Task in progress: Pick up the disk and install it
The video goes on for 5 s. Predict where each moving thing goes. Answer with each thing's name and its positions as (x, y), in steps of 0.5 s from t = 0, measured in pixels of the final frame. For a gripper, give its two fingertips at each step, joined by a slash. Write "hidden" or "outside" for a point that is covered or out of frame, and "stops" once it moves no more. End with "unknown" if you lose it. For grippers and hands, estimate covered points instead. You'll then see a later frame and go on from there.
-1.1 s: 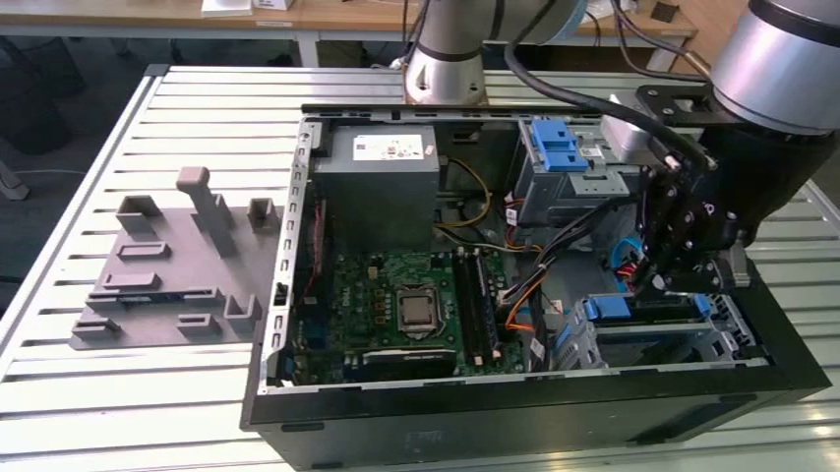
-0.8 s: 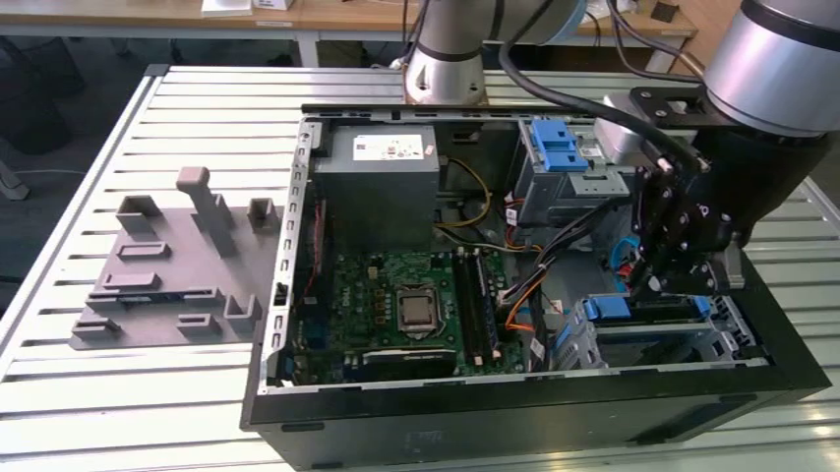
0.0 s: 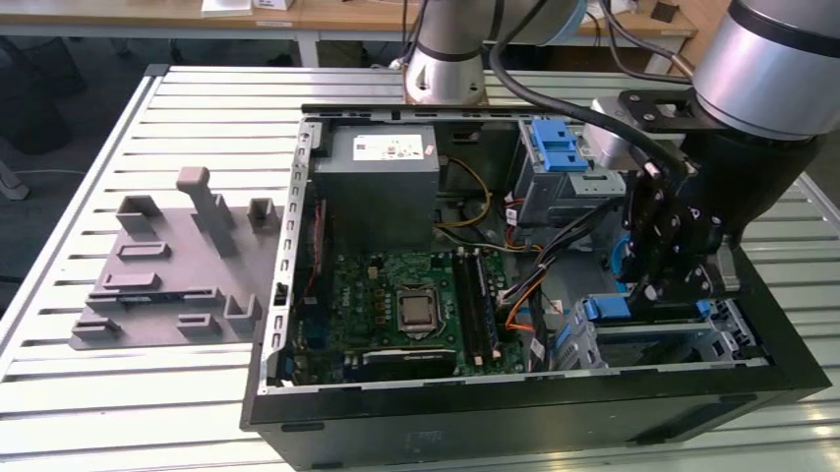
gripper: (632, 281)/(642, 303) (632, 280)/(642, 302) (634, 280)/(644, 302) (636, 277)/(647, 299) (640, 271)/(651, 293) (646, 267)/(658, 289) (648, 261)/(660, 283) (648, 258)/(660, 279) (649, 257)/(661, 278) (655, 255)/(666, 276) (663, 254)/(675, 275)

